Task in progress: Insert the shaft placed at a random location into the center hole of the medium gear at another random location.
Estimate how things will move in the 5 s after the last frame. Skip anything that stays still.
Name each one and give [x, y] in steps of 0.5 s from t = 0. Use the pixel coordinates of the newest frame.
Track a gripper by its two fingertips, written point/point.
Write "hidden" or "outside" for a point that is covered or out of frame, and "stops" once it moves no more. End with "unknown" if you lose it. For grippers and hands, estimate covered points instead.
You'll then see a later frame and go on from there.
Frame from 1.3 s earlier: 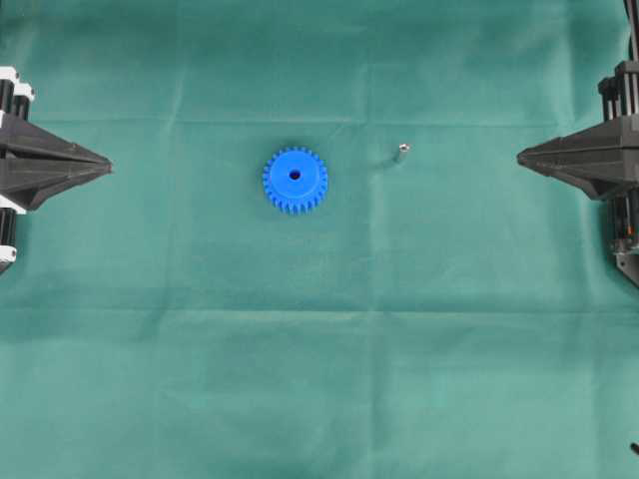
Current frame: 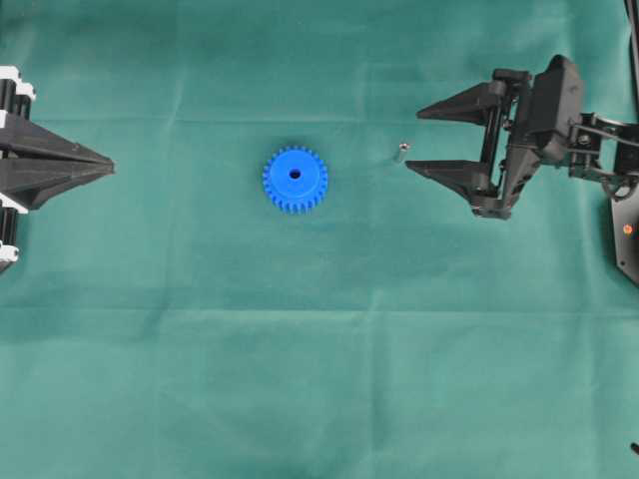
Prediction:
small metal shaft: [402, 153] [402, 153] [402, 152] [401, 150] [407, 141] [402, 136] [376, 141] [315, 156] [288, 161] [287, 167] [285, 169]
right gripper: [416, 115]/[405, 164] [406, 120]/[393, 165] [399, 133]/[392, 156] [395, 138]/[391, 151] [401, 127]/[397, 139] [395, 121]/[391, 134] [366, 127]/[364, 140] [305, 144]/[303, 157] [277, 149]/[275, 162] [276, 155]/[274, 168] [273, 157]/[271, 170]

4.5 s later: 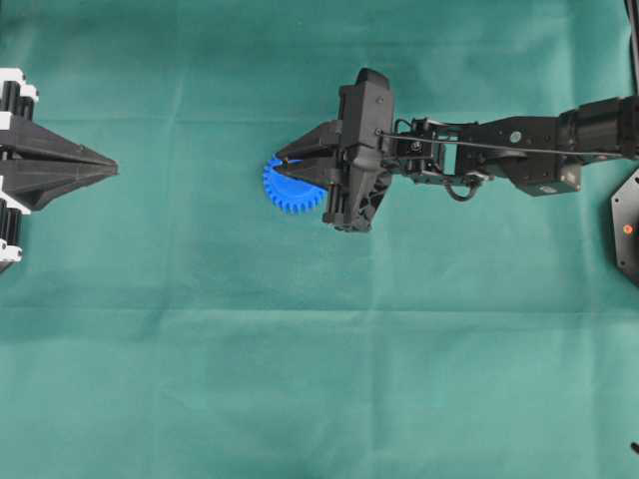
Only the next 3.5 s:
right gripper: [276, 155]/[274, 168] [273, 157]/[271, 170] [277, 148]/[275, 162] [279, 153]/[277, 167] [275, 152]/[272, 165] [279, 155]/[276, 167] [283, 158]/[280, 170] [287, 161]/[284, 173]

